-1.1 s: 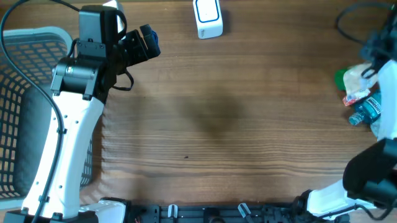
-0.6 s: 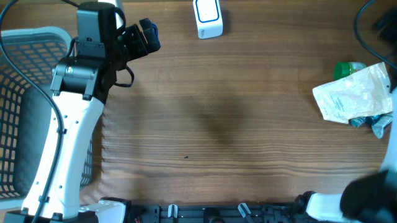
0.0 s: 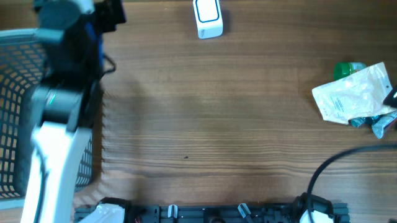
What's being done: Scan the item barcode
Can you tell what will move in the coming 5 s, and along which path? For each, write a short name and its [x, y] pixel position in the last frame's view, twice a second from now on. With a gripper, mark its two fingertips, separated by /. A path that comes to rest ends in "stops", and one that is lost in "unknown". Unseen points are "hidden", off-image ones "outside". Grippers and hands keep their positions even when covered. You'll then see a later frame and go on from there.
robot's left gripper: outside [18, 108]/[76, 101] [18, 165]/[86, 162] [12, 172]/[84, 169] [37, 150]/[97, 148] [83, 163]/[125, 163] [84, 164]/[125, 164] [84, 164]/[125, 164] [84, 164]/[125, 164] [84, 164]/[125, 164] [90, 114]/[132, 120]
robot's right gripper: outside [375, 149]/outside outside outside [351, 125]/outside [342, 113]/[374, 117] [362, 129]/[329, 141] [324, 104]/[328, 111] [293, 112]/[324, 114] stops

